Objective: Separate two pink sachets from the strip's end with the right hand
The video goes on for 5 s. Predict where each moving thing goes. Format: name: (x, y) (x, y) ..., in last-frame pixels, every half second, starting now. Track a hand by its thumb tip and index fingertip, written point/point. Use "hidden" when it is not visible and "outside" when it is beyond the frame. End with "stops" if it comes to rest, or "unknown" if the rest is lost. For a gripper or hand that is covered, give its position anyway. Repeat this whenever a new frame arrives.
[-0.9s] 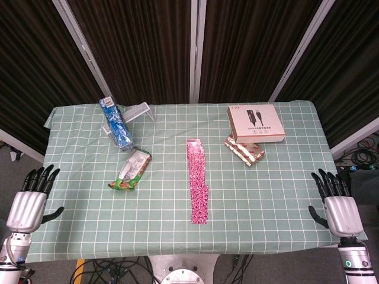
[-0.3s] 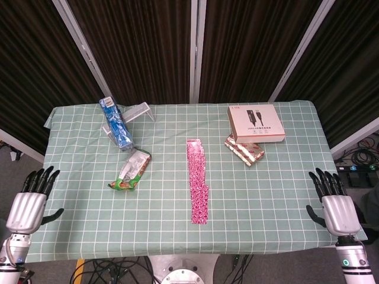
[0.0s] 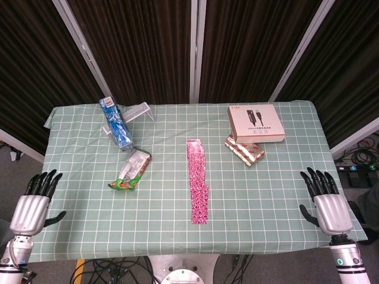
pink patterned sachet: (200, 212) (200, 212) (200, 212) (200, 212) (200, 212) (200, 212) (200, 212) (204, 211) (216, 208) (229, 202) (229, 202)
left robot hand: (65, 212)/(62, 173) (62, 214)/(58, 175) (56, 215)/(50, 176) (48, 215)/(40, 175) (44, 214)/(35, 175) (44, 214)/(34, 174) (44, 213)/(35, 174) (42, 213)/(33, 174) (43, 213)/(34, 173) (46, 212)/(38, 173) (48, 211)/(41, 172)
right robot hand: (301, 205)/(301, 172) (280, 211)/(265, 183) (247, 231)/(229, 207) (227, 229)/(210, 208) (217, 227)/(203, 206) (217, 225)/(204, 204) (215, 227)/(202, 208) (216, 227)/(204, 210) (228, 224)/(216, 207) (240, 218)/(230, 200) (245, 216)/(234, 198)

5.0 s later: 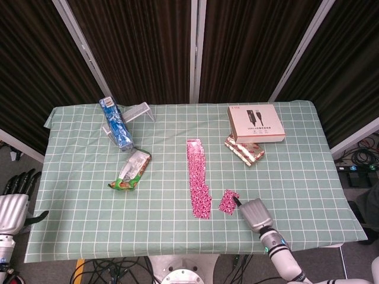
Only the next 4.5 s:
pink patterned sachet: (229, 202) (228, 199) (235, 191) (236, 189) stops
pink patterned sachet: (203, 207) (203, 207) (203, 207) (203, 207) (203, 207) (205, 207) (214, 207) (230, 209) (240, 212) (240, 212)
right robot hand: (245, 216)/(234, 198) (239, 218)/(229, 201) (244, 211)/(235, 192) (239, 211)/(227, 193) (224, 217)/(212, 201) (216, 220)/(205, 205) (224, 221)/(214, 205) (242, 224)/(230, 207) (259, 230)/(248, 211) (257, 224)/(242, 202)

